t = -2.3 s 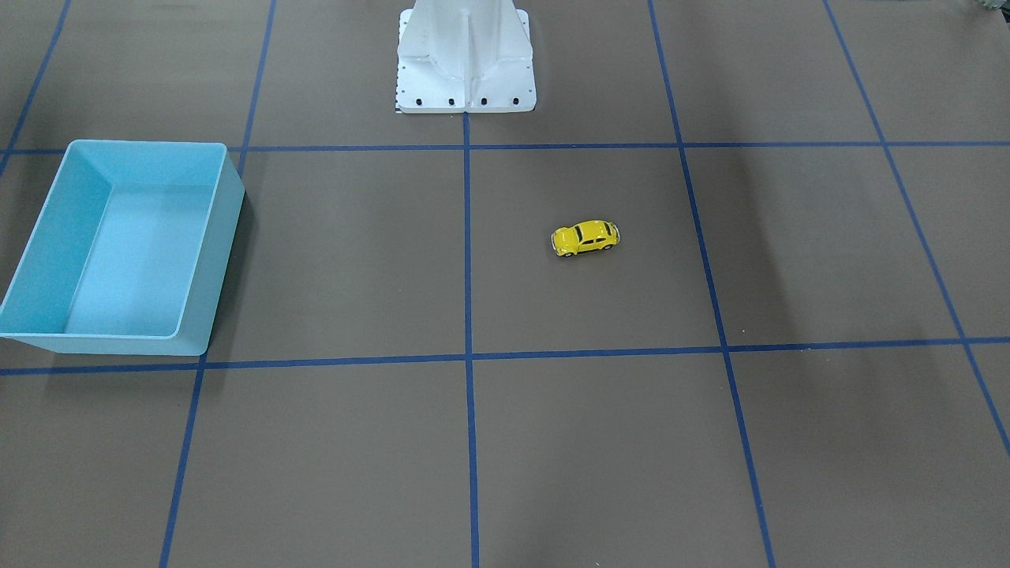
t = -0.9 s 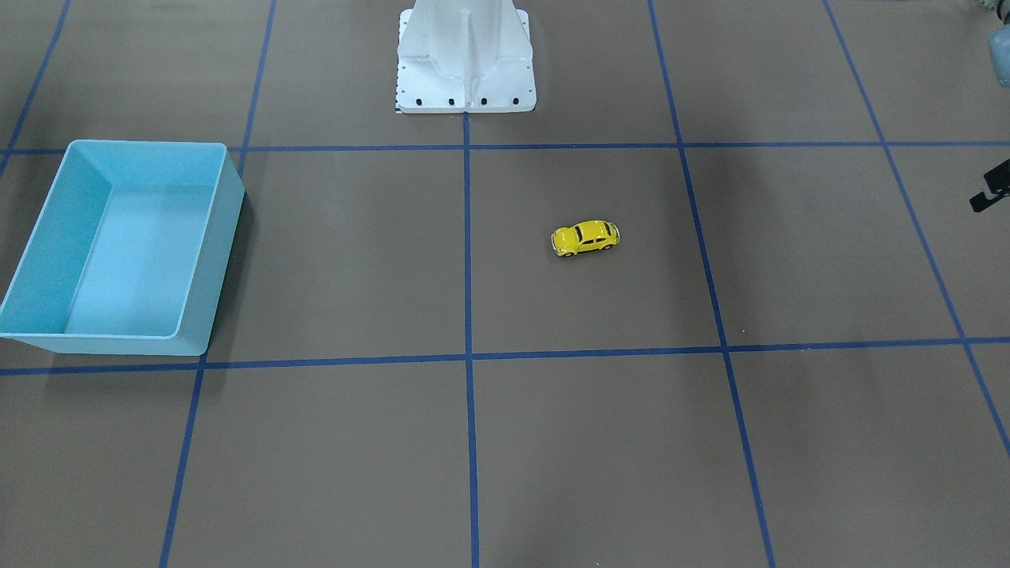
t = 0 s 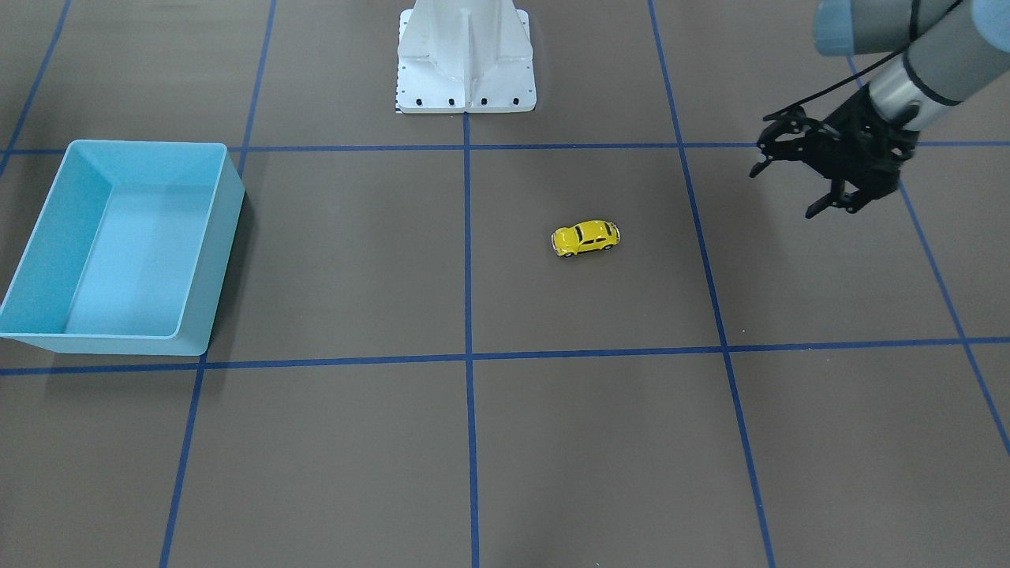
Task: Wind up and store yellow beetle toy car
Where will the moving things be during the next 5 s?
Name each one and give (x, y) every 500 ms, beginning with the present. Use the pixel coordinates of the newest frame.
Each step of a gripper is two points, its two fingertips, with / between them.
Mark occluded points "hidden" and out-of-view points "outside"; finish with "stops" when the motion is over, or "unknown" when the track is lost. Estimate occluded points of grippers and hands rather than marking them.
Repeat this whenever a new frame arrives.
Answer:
yellow beetle toy car: (585, 238) (585, 238) (585, 238) (585, 238) (585, 238) (585, 238) (585, 238) (585, 238) (585, 239) (591, 235) (603, 222)
robot's left gripper: (766, 210)/(717, 170) (650, 180)/(614, 138) (599, 207)/(580, 163) (593, 231)/(584, 186) (586, 246)/(575, 202) (578, 267)/(568, 223) (578, 266)/(568, 222) (577, 262)/(565, 218) (577, 263)/(567, 223) (574, 257)/(567, 232) (569, 246)/(563, 222)

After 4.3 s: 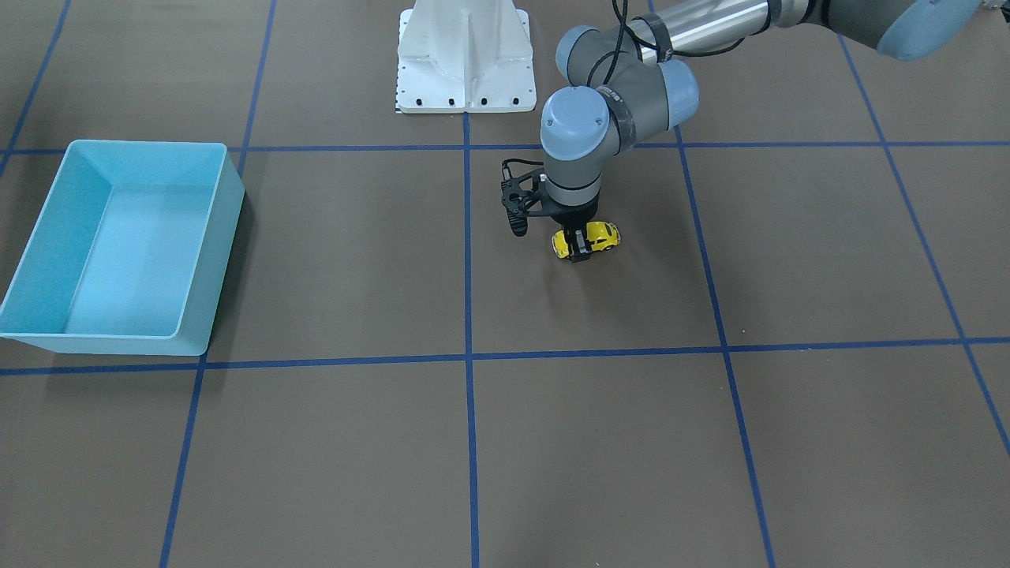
yellow beetle toy car: (585, 240) (598, 227) (610, 215) (628, 212) (648, 214) (669, 217) (671, 220) (672, 222) (675, 223) stops
robot's left gripper: (576, 261)/(567, 227) (570, 253)/(564, 229) (580, 234)/(574, 209) (628, 225)/(625, 201) (645, 230)/(643, 206) (655, 231)/(652, 208) (659, 235)/(656, 212) (659, 236)/(656, 213) (659, 236)/(657, 213) stops

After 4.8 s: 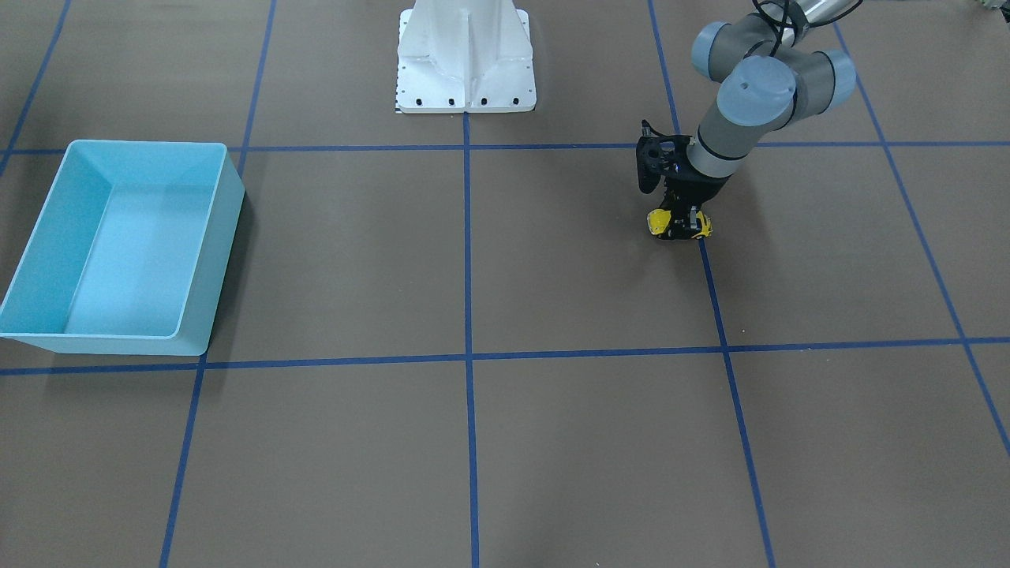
yellow beetle toy car: (679, 224) (688, 222) (697, 220) (703, 219) (706, 219) (712, 218) (719, 217) (678, 217) (601, 217) (520, 218) (417, 219)
robot's left gripper: (665, 237)/(662, 214) (672, 237)/(669, 213) (682, 234)/(680, 211) (687, 232)/(685, 209) (690, 233)/(688, 209) (697, 233)/(694, 210) (703, 231)/(701, 208) (709, 233)/(707, 209) (734, 249)/(730, 205) (765, 254)/(751, 209) (820, 259)/(787, 216)

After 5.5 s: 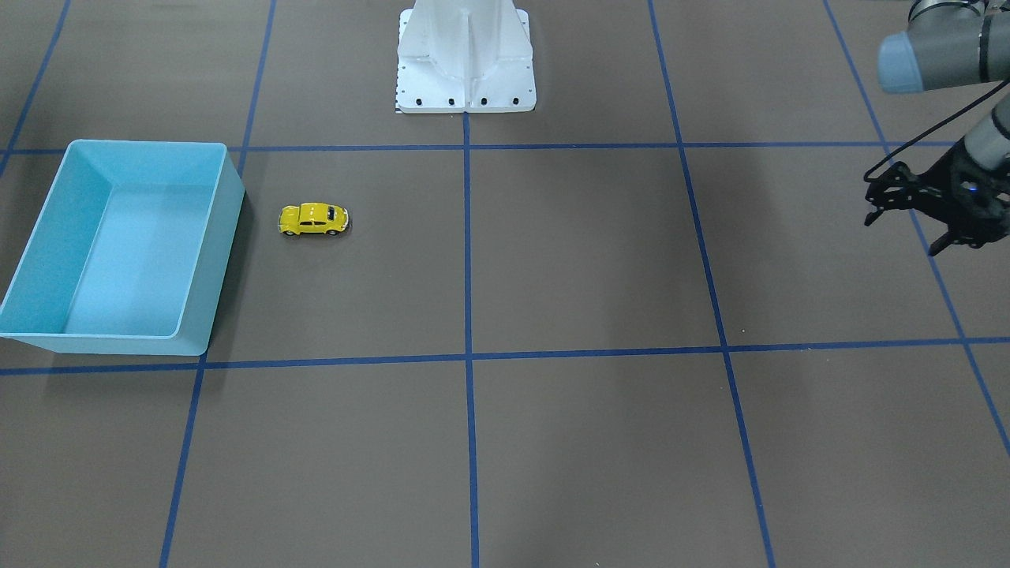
robot's left gripper: (928, 252)/(869, 224) outside/(960, 215) outside outside outside stops
robot's right gripper: outside outside outside outside outside (174, 196)/(105, 236) (289, 146)/(242, 190) (285, 160)/(261, 202) (308, 175)/(292, 216) (326, 182)/(312, 224) (331, 197)/(316, 238)

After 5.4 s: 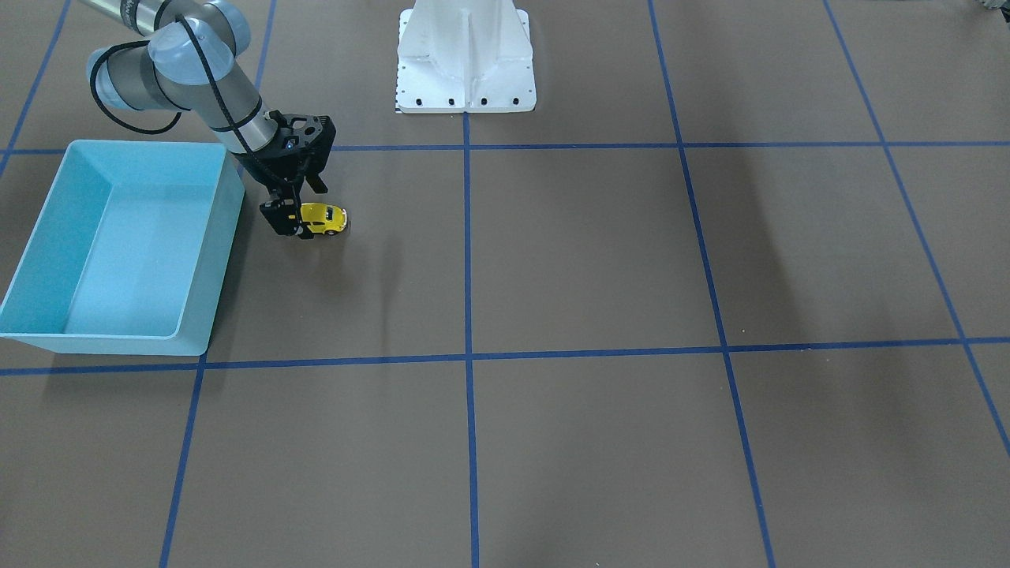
yellow beetle toy car: (312, 219) (313, 219) (314, 219) (309, 215) (301, 209) (253, 208) (189, 211) (127, 213) (140, 233) (152, 250) (154, 253)
robot's right gripper: (331, 199)/(316, 240) (330, 200)/(316, 241) (330, 203)/(317, 239) (329, 205)/(317, 238) (324, 207)/(316, 228) (268, 175)/(255, 199) (167, 157)/(155, 182) (141, 211)/(132, 235) (151, 242)/(142, 266) (168, 241)/(158, 269) (165, 214)/(144, 263)

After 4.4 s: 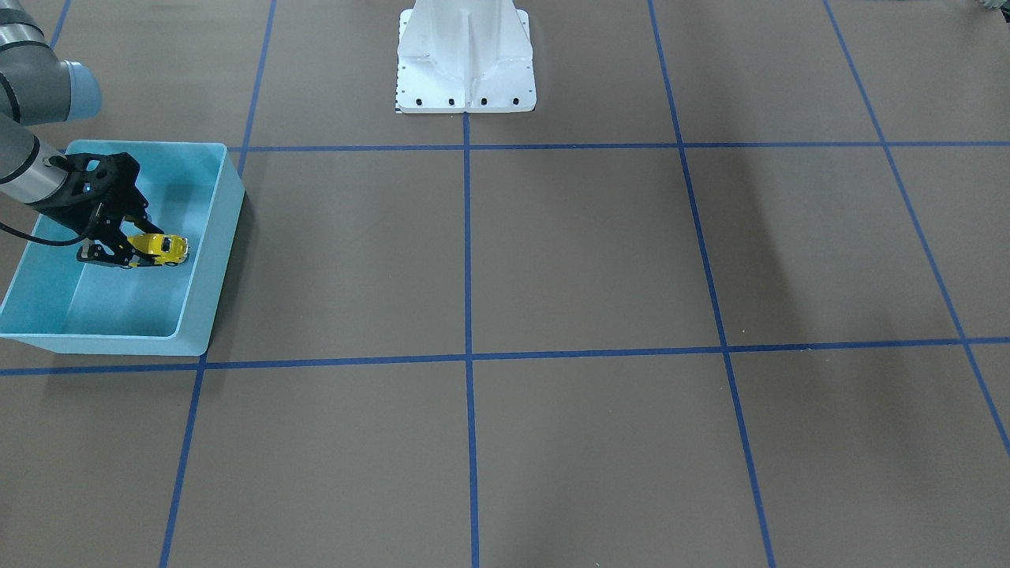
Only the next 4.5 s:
robot's right gripper: (166, 244)/(158, 268) (169, 218)/(150, 266) (87, 183)/(44, 236) outside outside outside outside stops

